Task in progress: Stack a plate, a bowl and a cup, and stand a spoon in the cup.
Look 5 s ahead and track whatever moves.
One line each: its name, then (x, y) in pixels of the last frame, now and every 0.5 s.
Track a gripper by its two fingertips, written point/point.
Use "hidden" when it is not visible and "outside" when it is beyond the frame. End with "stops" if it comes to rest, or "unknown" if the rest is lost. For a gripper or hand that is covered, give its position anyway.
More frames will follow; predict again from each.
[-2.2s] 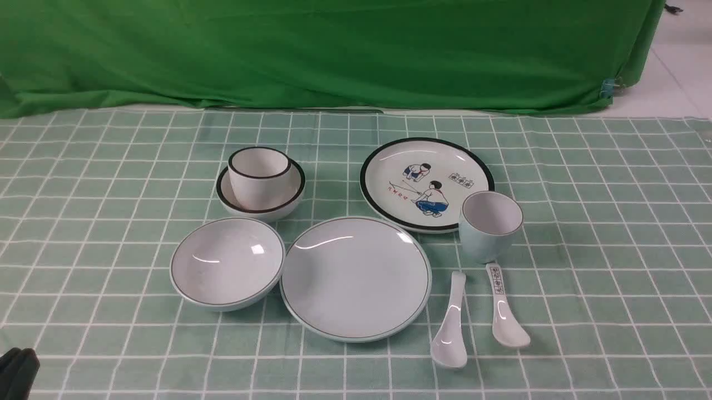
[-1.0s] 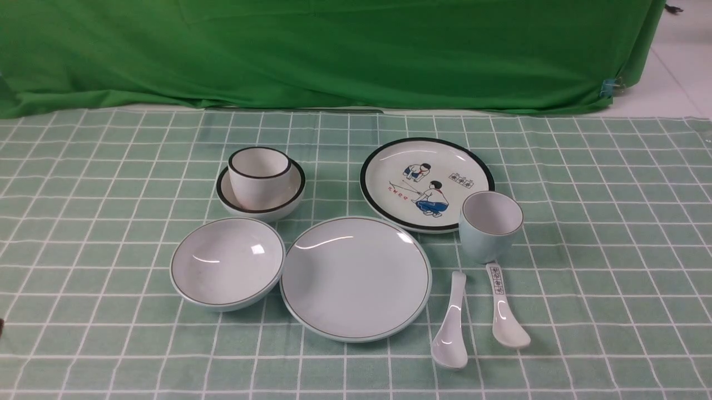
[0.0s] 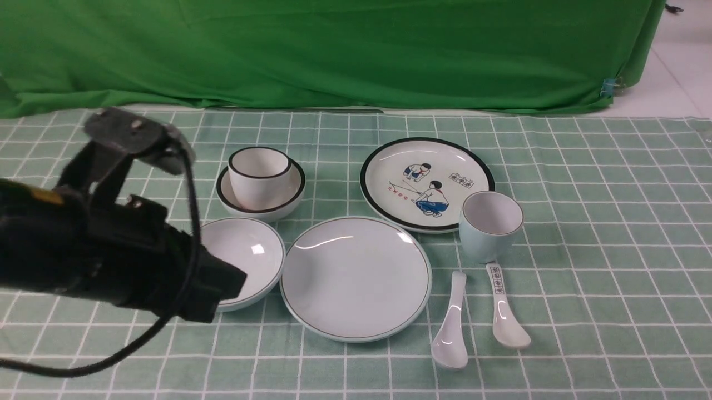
pale blue shallow bowl: (227, 263) (227, 263) (227, 263) (245, 255) (289, 234) (355, 262) (359, 267) stops
pale blue cup: (491, 226) (491, 226) (491, 226) (491, 226) (491, 226) (491, 226) (491, 226) (491, 226) (491, 226) (493, 228) (445, 233)
robot's left gripper: (235, 285)/(236, 285) (259, 297)/(261, 299) (240, 280)/(257, 313) (252, 304)/(258, 316) (309, 274)/(310, 276) (376, 301)/(377, 303) (377, 301)/(380, 311) (382, 200)/(411, 230) (214, 312)/(215, 312) (198, 322)/(199, 324) (199, 322)/(200, 323)
robot's right gripper: outside outside (696, 338)/(711, 326) (693, 347)/(708, 335) (691, 342)/(706, 330) (689, 341)/(706, 329) (681, 352)/(711, 331) (537, 263)/(570, 237) (428, 193)/(454, 177) (434, 224)/(448, 215) (394, 191)/(399, 187)

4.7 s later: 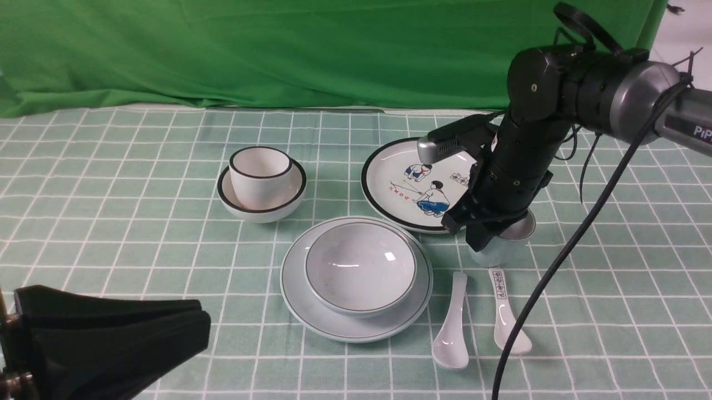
pale blue cup: (501, 231) (407, 234) (383, 251) (365, 254) stops
plain white ceramic spoon: (451, 322) (451, 322) (451, 322) (451, 322) (451, 322) (451, 322) (452, 324) (452, 325) (477, 318) (491, 267) (409, 209)
robot's right gripper: (443, 218)/(448, 215) (340, 216)/(345, 212) (317, 243)/(323, 239) (307, 250)/(327, 237) (374, 155)/(398, 133) (473, 238)/(502, 234) (408, 249)/(439, 247) (408, 266)/(438, 265) (418, 272)/(431, 270) (415, 150)/(429, 145) (376, 79)/(392, 74)

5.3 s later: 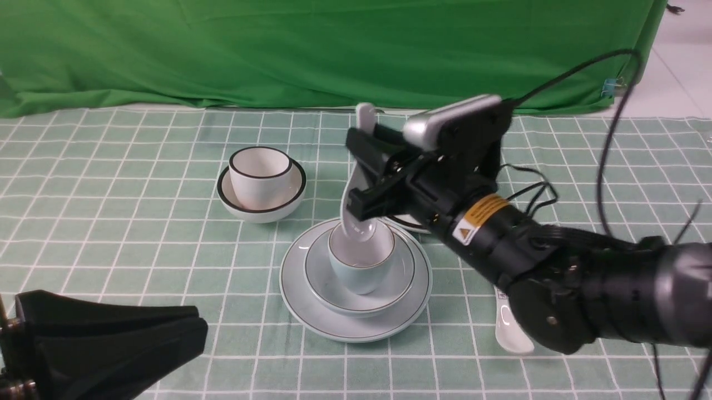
plain white ceramic spoon: (360, 174) (358, 194) (355, 213) (354, 221) stops
robot's left gripper: (195, 328)/(196, 330) (194, 327)/(195, 329) (194, 327)/(195, 329) (134, 356)/(135, 358) outside outside outside outside outside (63, 340)/(65, 341) (22, 377)/(24, 377)
robot's right gripper: (339, 102)/(354, 97) (320, 158)/(334, 151) (314, 154)/(343, 139) (484, 192)/(497, 183) (562, 235)/(569, 229) (659, 219)/(661, 218) outside outside outside stops

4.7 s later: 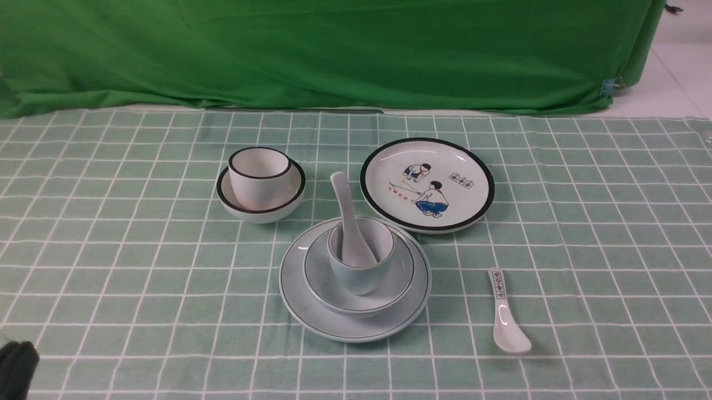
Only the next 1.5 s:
robot's left gripper: (9, 349)/(11, 350) (22, 377)/(24, 377) stops

